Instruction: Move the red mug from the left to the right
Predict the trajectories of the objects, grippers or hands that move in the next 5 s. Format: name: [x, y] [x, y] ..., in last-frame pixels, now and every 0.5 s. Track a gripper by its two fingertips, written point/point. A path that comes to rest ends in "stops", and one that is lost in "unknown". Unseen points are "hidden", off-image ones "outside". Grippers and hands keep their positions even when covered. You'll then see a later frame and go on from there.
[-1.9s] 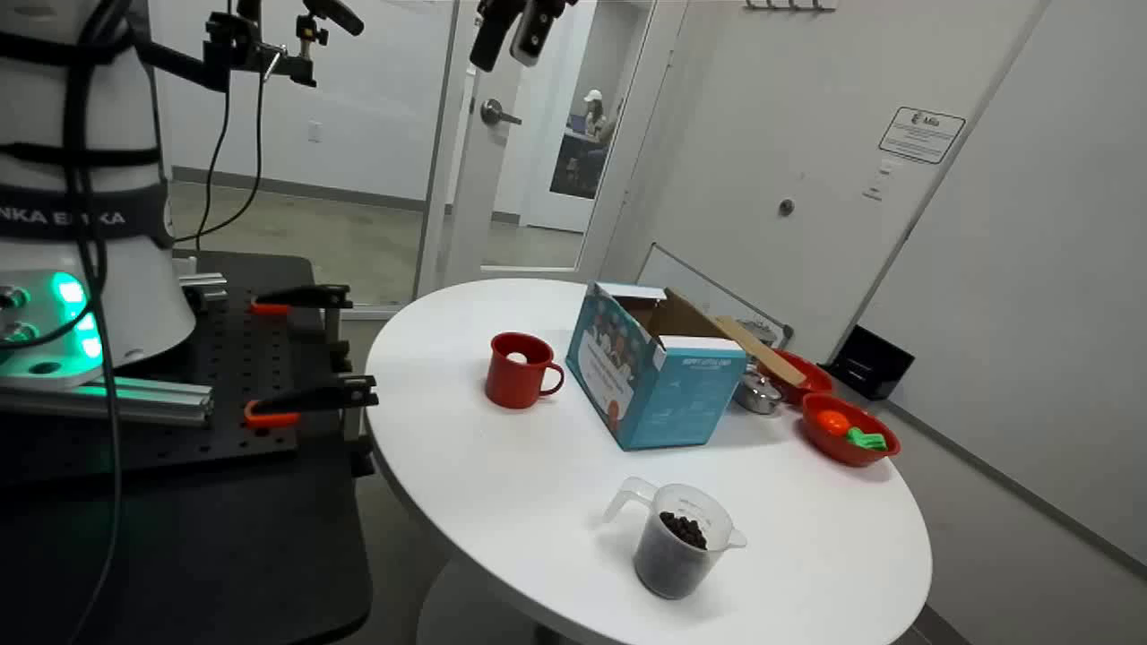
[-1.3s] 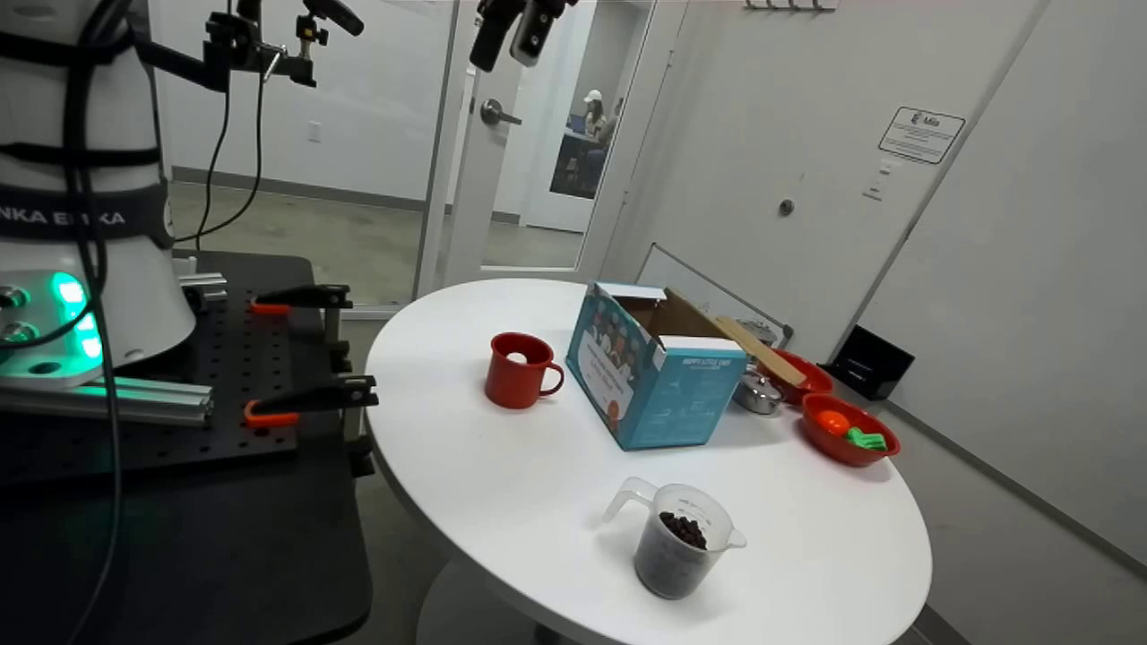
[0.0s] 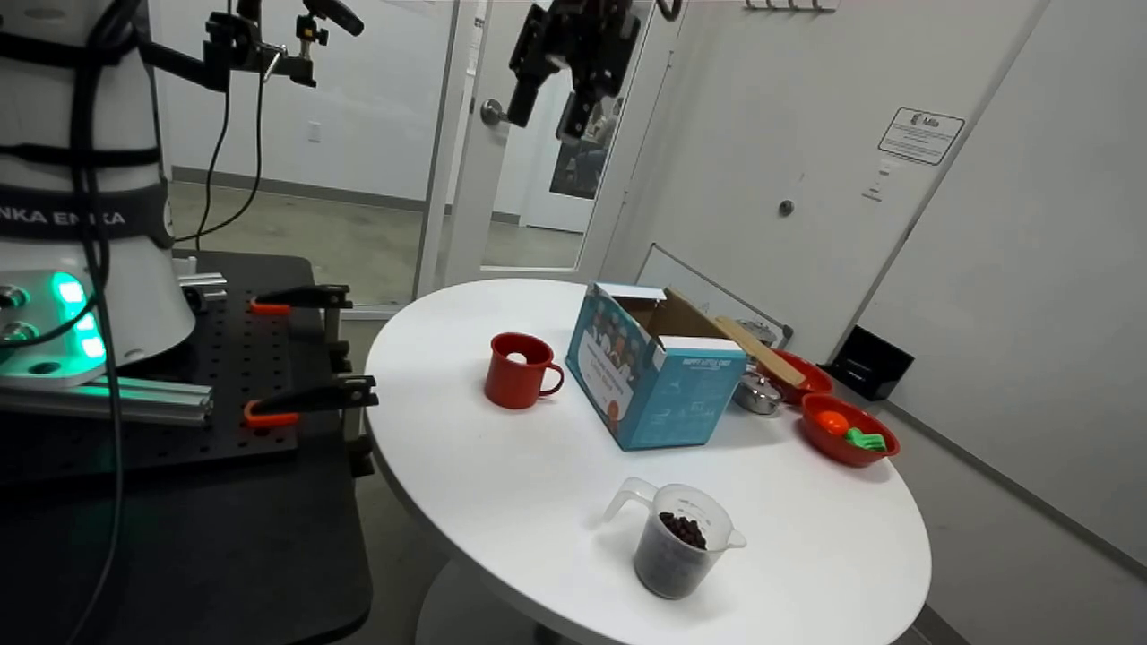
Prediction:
gripper: [571, 145]/[523, 130] [586, 219]/[547, 189] [597, 253]/[557, 223] [596, 288]/[557, 257] [579, 339]/[544, 304] [583, 361]/[549, 325] [593, 364]/[562, 328] [585, 357]/[558, 321] [566, 348]/[543, 314] [557, 344]/[536, 311] [559, 408]/[541, 370]

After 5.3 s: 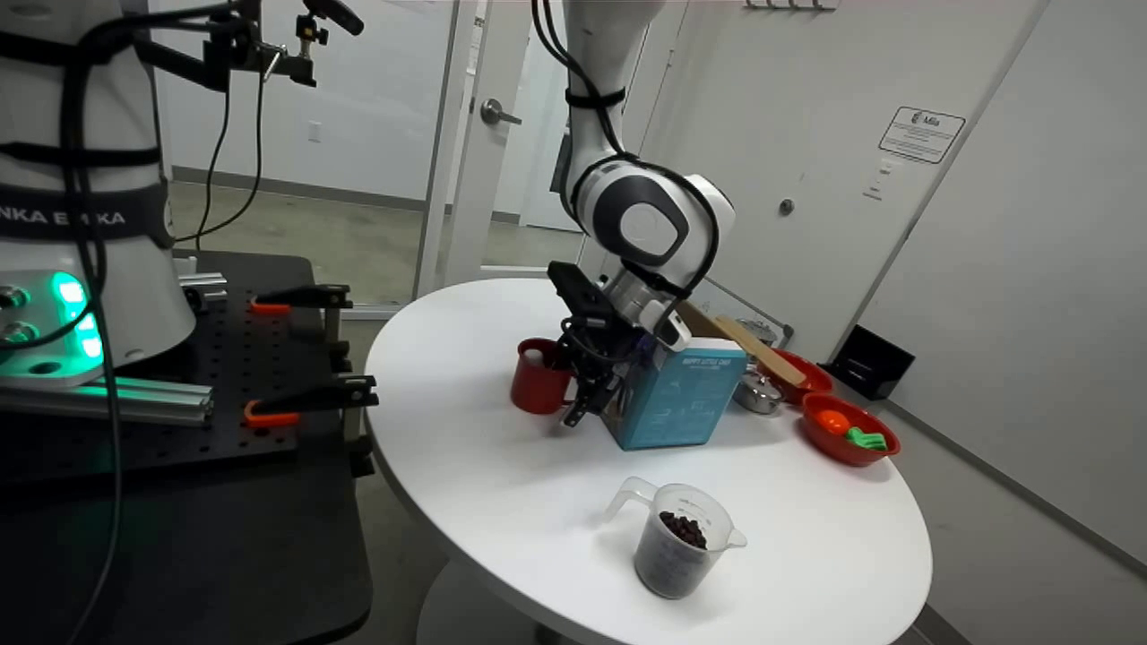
red mug: [545, 376] [555, 379] [548, 369] [541, 348] [539, 324] [555, 294] [602, 281] [651, 269] [700, 230] [711, 214] [695, 256]
gripper: [565, 424]/[548, 386] [571, 416]/[561, 396] [548, 394]/[546, 391] [544, 374]/[542, 371] [544, 351]/[542, 348] [556, 322]/[554, 319] [598, 304]/[596, 301] [646, 302]/[645, 299] [697, 260]/[697, 257] [702, 238]/[702, 235] [675, 279]/[676, 276]

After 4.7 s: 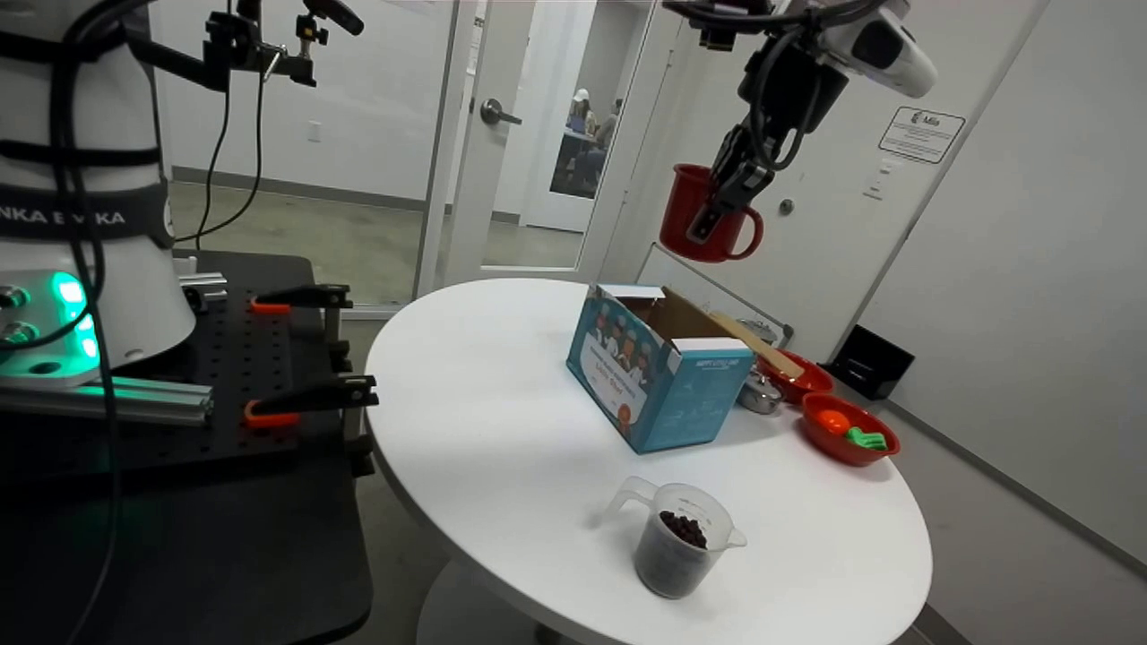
red mug: [706, 215] [693, 274] [738, 305] [775, 324] [769, 358] [763, 395] [758, 426] [754, 457] [752, 482] stops
gripper: [696, 243]/[696, 241] [673, 301]/[674, 299] [709, 327]/[711, 325] [740, 342]/[743, 340] [728, 373]/[731, 372] [726, 411]/[730, 409] [720, 446]/[723, 445] [714, 473]/[718, 472] [714, 493]/[717, 491] [715, 494]/[729, 488] [716, 492]/[751, 475]

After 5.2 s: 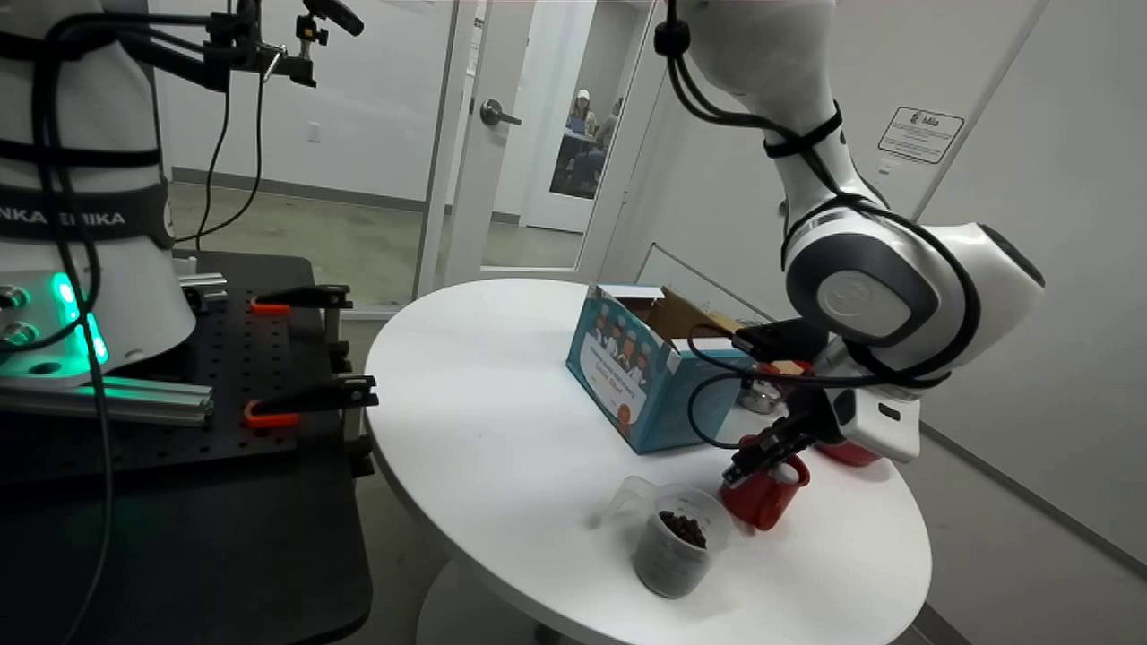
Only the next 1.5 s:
gripper: [727, 482]/[766, 463] [748, 431]/[784, 410] [764, 359]/[789, 336] [746, 252]/[744, 235]

